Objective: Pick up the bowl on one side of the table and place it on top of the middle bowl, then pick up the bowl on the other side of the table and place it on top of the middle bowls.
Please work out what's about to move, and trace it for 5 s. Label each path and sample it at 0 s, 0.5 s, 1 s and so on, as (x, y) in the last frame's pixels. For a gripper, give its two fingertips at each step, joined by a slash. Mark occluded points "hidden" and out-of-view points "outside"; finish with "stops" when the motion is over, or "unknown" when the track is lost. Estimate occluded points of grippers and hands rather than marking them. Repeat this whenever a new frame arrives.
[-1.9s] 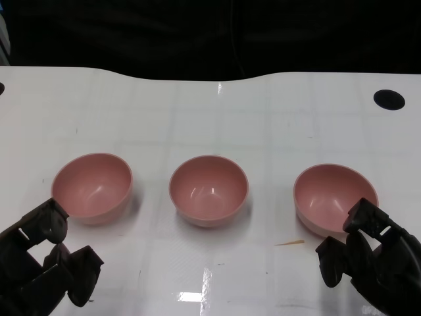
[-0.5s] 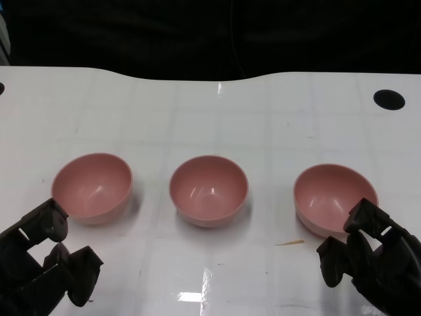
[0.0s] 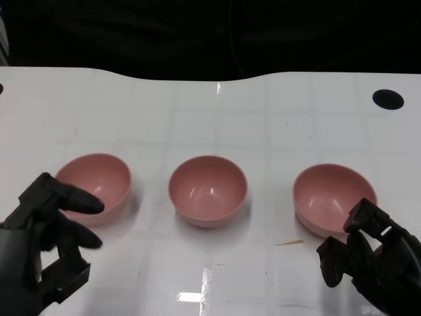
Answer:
pink bowl: (93, 189) (93, 189) (93, 189) (93, 189) (93, 189) (93, 189) (91, 188) (89, 189) (97, 184) (98, 182) (105, 163)
left gripper: (62, 230)/(103, 208) (75, 240)/(105, 203) (87, 250)/(106, 198) (92, 250)/(105, 191) (100, 236)/(111, 182) (99, 233)/(108, 186) (101, 236)/(109, 195) (107, 234)/(114, 201) (107, 225)/(114, 201) (109, 220)/(114, 196) (112, 204)/(119, 180)
right gripper: (354, 234)/(347, 228) (352, 234)/(346, 228) (351, 234)/(344, 229) (349, 234)/(342, 229) (348, 234)/(342, 229) stops

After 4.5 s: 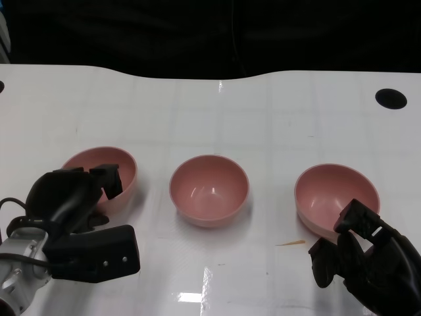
pink bowl: (98, 182) (105, 163) (112, 144) (128, 132) (160, 130) (184, 132) (198, 141) (199, 151) (199, 161) (205, 162) (210, 168)
left gripper: (109, 220)/(114, 196) (112, 204)/(119, 180) (116, 187)/(124, 164) (128, 177)/(139, 155) (155, 176)/(168, 155) (174, 179)/(189, 159) (185, 185)/(202, 163) (186, 192)/(208, 170) (188, 199)/(213, 178) (193, 202)/(214, 180) (197, 208)/(215, 187)
right gripper: (345, 234)/(338, 229) (345, 234)/(338, 229) (345, 234)/(339, 229) (345, 234)/(339, 229) (345, 234)/(338, 229) (343, 234)/(336, 229) (341, 234)/(334, 229) (338, 235)/(331, 229) (335, 235)/(328, 229) stops

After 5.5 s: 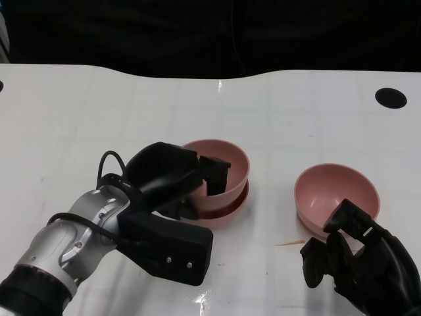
pink bowl: (210, 175) (211, 177) (207, 183) (205, 187) stops
left gripper: (197, 216)/(216, 194) (196, 216)/(216, 196) (203, 223)/(226, 193) (213, 232)/(239, 181) (214, 236)/(240, 181) (214, 231)/(242, 172) (198, 232)/(217, 172) (168, 237)/(181, 189) (132, 243)/(145, 214) (97, 248)/(109, 238) (88, 248)/(101, 238)
right gripper: (334, 234)/(328, 228) (335, 234)/(328, 228) (335, 234)/(329, 228) (336, 234)/(329, 229) (338, 235)/(331, 229) (340, 236)/(333, 230) (341, 235)/(334, 229) (342, 232)/(331, 226) (343, 228)/(326, 221) (344, 224)/(320, 216) (330, 238)/(316, 192)

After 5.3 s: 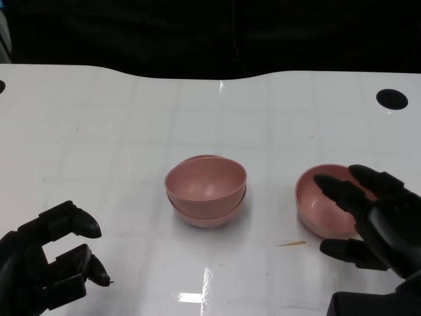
pink bowl: (335, 201) (338, 198) (344, 187) (328, 172) (303, 127) (244, 131) (223, 143) (215, 153) (210, 159) (209, 162) (207, 164)
left gripper: (86, 247)/(99, 235) (85, 240)/(101, 221) (87, 240)/(105, 215) (90, 239)/(108, 213) (89, 236)/(107, 209) (91, 235)/(109, 209) (92, 236)/(111, 209) (93, 236)/(112, 210) stops
right gripper: (321, 247)/(314, 178) (321, 247)/(316, 183) (319, 237)/(321, 186) (314, 210)/(318, 180) (299, 166)/(296, 131) (248, 172)/(239, 136) (229, 183)/(218, 149) (220, 192)/(209, 160) (214, 198)/(203, 167) (212, 201)/(201, 172) (211, 203)/(200, 175)

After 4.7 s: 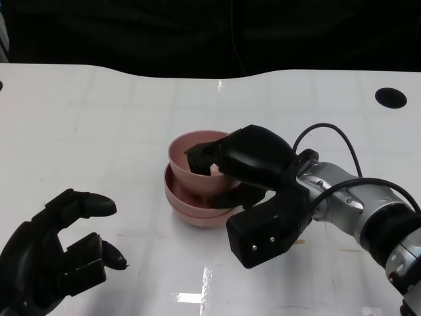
pink bowl: (205, 186) (205, 186) (205, 186) (204, 185) (207, 183) (210, 181) stops
pink bowl: (209, 163) (206, 164) (204, 164) (205, 163) (207, 166) (210, 170) stops
left gripper: (95, 235)/(115, 209) (95, 235)/(115, 209) (95, 235)/(115, 209) (95, 235)/(115, 209) (95, 235)/(115, 209) (95, 235)/(115, 209) (95, 235)/(115, 209) (95, 235)/(115, 208) (95, 234)/(115, 208) (89, 234)/(109, 206) (86, 236)/(106, 209)
right gripper: (210, 203)/(201, 174) (211, 204)/(200, 177) (211, 205)/(198, 178) (210, 203)/(196, 174) (211, 205)/(189, 164) (212, 208)/(179, 154) (222, 199)/(199, 145) (239, 183)/(238, 137) (256, 167)/(277, 128) (280, 204)/(307, 162) (331, 229)/(343, 220)

